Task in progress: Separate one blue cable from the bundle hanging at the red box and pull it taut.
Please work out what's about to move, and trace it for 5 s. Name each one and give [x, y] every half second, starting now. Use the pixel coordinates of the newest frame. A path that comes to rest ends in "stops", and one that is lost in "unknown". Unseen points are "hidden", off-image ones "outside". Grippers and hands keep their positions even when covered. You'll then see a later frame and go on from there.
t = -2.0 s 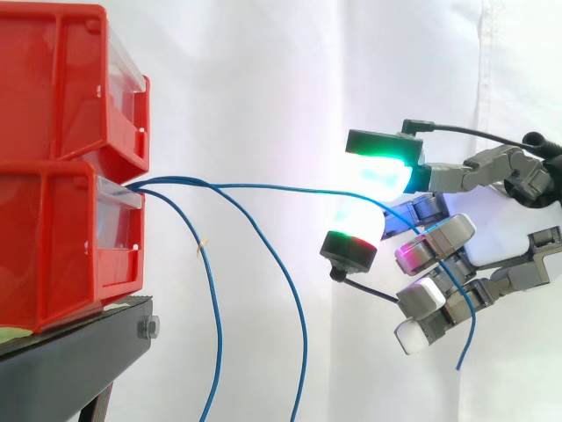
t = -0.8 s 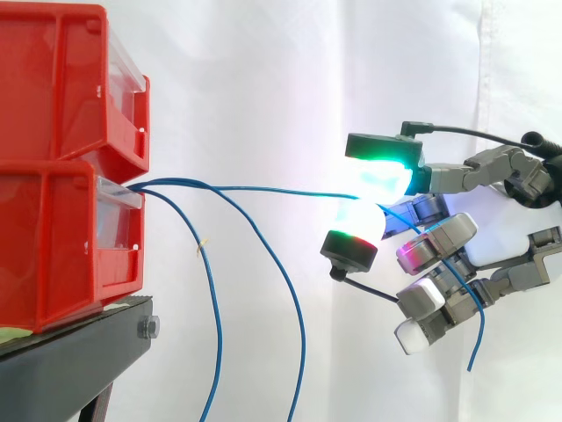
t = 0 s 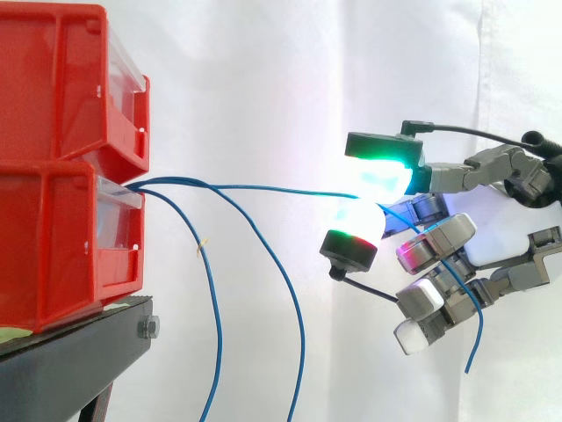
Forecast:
robot's hand: [438, 214] [435, 216] [434, 216] [435, 216] [433, 219] [432, 219] [431, 220] [428, 221] stops

